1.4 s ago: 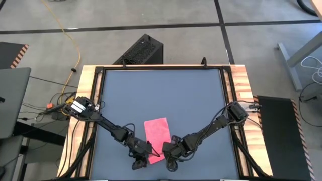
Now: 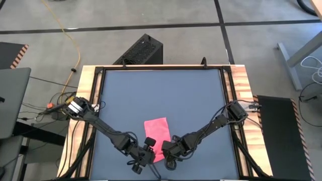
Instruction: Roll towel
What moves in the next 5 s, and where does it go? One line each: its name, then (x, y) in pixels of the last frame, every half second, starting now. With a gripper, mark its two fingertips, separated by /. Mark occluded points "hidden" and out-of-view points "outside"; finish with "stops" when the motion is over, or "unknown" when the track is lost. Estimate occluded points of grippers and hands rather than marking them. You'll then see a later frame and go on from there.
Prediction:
pink towel: (158, 140) (158, 140) (158, 140) (158, 140) (158, 142) (158, 144) (159, 146) stops
robot's left gripper: (155, 158)/(153, 163) (155, 160)/(154, 165) (154, 159)/(154, 163) (153, 161)/(153, 161) (153, 166)/(153, 166) (156, 166)/(156, 166) (156, 170)/(156, 170) (157, 170)/(157, 170) (154, 166)/(154, 166) (152, 167)/(152, 167) (150, 169)/(150, 169)
robot's right gripper: (167, 154)/(168, 154) (167, 155)/(168, 154) (168, 156)/(168, 155) (169, 157)/(169, 156) (173, 163)/(173, 163) (176, 162)/(176, 161) (176, 163)/(176, 163) (174, 162)/(174, 162) (172, 158)/(173, 158) (171, 155)/(171, 155) (172, 160)/(172, 160)

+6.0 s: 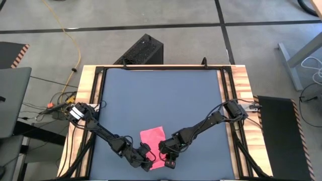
robot's left gripper: (145, 169)/(145, 169) (146, 168)/(146, 168) (147, 166)/(147, 166) (148, 165)/(148, 165) (149, 164)/(149, 164) (150, 163)/(150, 163) (150, 164)/(150, 164) (150, 164)/(150, 164) (150, 166)/(150, 166) (149, 162)/(149, 162) (149, 165)/(151, 171)
robot's right gripper: (170, 161)/(171, 159) (169, 156)/(170, 153) (164, 160)/(164, 155) (168, 165)/(168, 161) stops

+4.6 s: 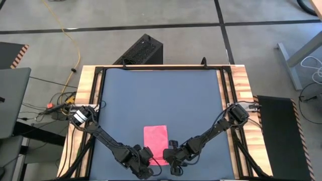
robot's left gripper: (150, 163)/(150, 164) (148, 167)/(150, 173) (147, 165)/(146, 173) (152, 178)/outside (148, 166)/(147, 173) (151, 166)/(150, 173) (150, 160)/(150, 167) (149, 157)/(148, 164) (148, 160)/(148, 160) stops

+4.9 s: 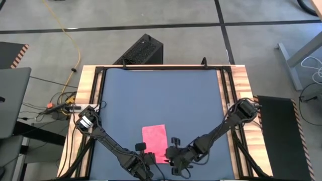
pink towel: (155, 144) (156, 144) (156, 144) (157, 145) (158, 145) (159, 146) (161, 149) (162, 150) stops
robot's left gripper: (149, 161)/(149, 161) (150, 161)/(150, 161) (152, 162)/(152, 162) (154, 163)/(154, 163) (154, 163)/(154, 163) (154, 164)/(154, 164) (157, 168)/(157, 168) (157, 168)/(157, 169) (159, 170)/(159, 170) (160, 169)/(160, 169) (156, 169)/(156, 169)
robot's right gripper: (165, 162)/(165, 156) (167, 165)/(167, 159) (167, 164)/(166, 158) (167, 163)/(166, 158) (169, 163)/(168, 158) (171, 160)/(171, 160) (173, 164)/(173, 163) stops

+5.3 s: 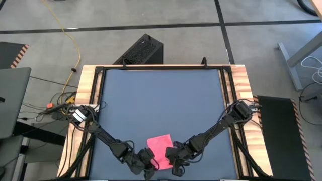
robot's left gripper: (155, 171)/(155, 171) (154, 171)/(154, 171) (152, 169)/(152, 169) (151, 168)/(151, 168) (150, 168)/(150, 168) (153, 164)/(153, 164) (154, 161)/(154, 161) stops
robot's right gripper: (172, 164)/(172, 164) (173, 162)/(173, 162) (172, 161)/(172, 161) (172, 160)/(173, 158) (169, 155)/(170, 150) (168, 160)/(169, 156) (171, 169)/(170, 164) (172, 162)/(172, 158) stops

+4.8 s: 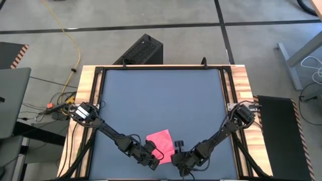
robot's left gripper: (156, 161)/(156, 161) (156, 161)/(156, 161) (157, 162)/(157, 162) (161, 164)/(161, 164) (159, 163)/(161, 167) (162, 159)/(164, 164) (161, 161)/(161, 164) (159, 162)/(159, 165) (157, 162)/(157, 165) stops
robot's right gripper: (173, 162)/(172, 157) (173, 158)/(173, 156) (173, 155)/(173, 155) (174, 158)/(174, 158) (174, 158)/(174, 158) (174, 157)/(174, 157) (174, 157)/(174, 156) (174, 157)/(174, 156) (174, 157)/(174, 156) (174, 157)/(174, 156) (176, 154)/(176, 153)

